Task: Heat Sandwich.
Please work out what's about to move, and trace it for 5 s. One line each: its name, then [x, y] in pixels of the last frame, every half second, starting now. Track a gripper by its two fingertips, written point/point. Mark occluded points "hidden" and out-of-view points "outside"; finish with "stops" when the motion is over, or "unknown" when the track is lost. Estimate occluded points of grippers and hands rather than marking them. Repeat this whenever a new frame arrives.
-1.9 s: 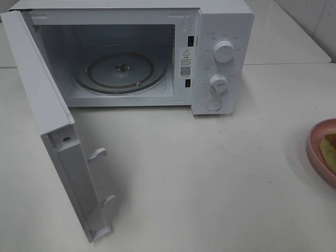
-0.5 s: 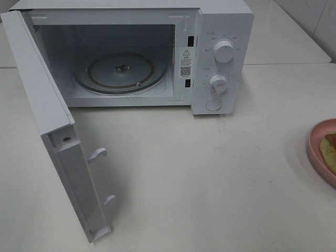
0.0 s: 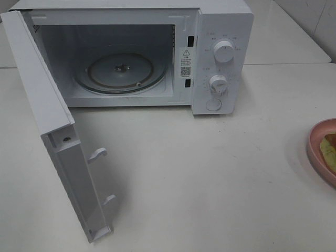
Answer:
white microwave door: [51, 117] [51, 117] [51, 117] [51, 117] [51, 117] [51, 117] [51, 117] [51, 117] [51, 117] [56, 115] [92, 99]
black robot gripper: outside outside outside outside outside outside outside outside [0, 84]/[4, 109] [27, 81]/[29, 110] [61, 76]/[69, 103]

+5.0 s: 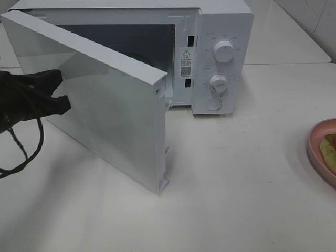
white microwave door: [92, 99] [106, 75] [109, 68] [109, 65] stops
black robot gripper: [61, 76]/[69, 103] [108, 64]/[120, 88] [141, 56]/[156, 76] [170, 48]/[187, 66] [175, 52]/[192, 70] [160, 59]/[178, 74] [148, 71]/[164, 87] [146, 101]/[155, 114] [127, 120]/[134, 136] [55, 121]/[65, 148] outside

